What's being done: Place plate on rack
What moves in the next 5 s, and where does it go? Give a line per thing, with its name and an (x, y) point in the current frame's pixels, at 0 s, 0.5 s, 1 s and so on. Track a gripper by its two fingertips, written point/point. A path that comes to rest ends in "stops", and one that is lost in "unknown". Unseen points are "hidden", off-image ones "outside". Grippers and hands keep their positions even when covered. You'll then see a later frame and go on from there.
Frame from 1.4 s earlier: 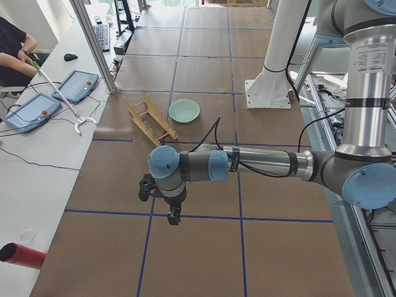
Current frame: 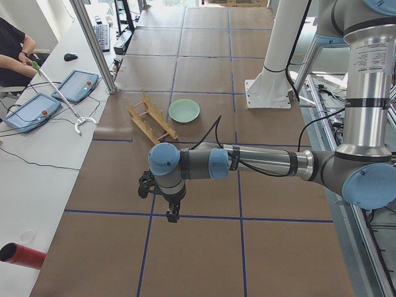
robot's left gripper: (176, 218)/(181, 195) (175, 214)/(180, 191) (169, 204)/(174, 182) (170, 173)/(171, 154) (174, 135)/(172, 119) (187, 106)/(184, 95) (190, 99)/(187, 91) (186, 102)/(185, 94) (185, 105)/(184, 97) (185, 106)/(185, 99) (186, 104)/(186, 103)

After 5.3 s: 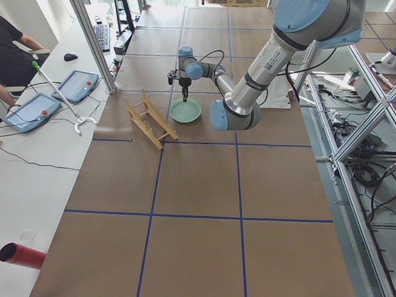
light green plate: (185, 110) (181, 94) (168, 83) (152, 78) (142, 80) (132, 83) (133, 87) (136, 91) (136, 93) stops
robot's left gripper: (185, 102)/(185, 101) (177, 84)/(177, 83) (164, 65)/(164, 64) (141, 60)/(140, 60) (123, 60)/(123, 59) (126, 66)/(125, 65) (130, 70)/(130, 70) (132, 76)/(132, 76) (135, 80)/(134, 80) (135, 82)/(135, 81) (137, 86)/(133, 75)

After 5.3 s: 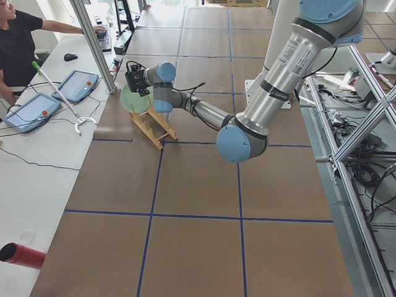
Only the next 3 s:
robot's left gripper: (136, 92)/(131, 75) (137, 116)/(134, 98) (139, 158)/(143, 140) (145, 204)/(152, 183) (164, 219)/(169, 196) (172, 222)/(176, 198) (173, 222)/(177, 199)

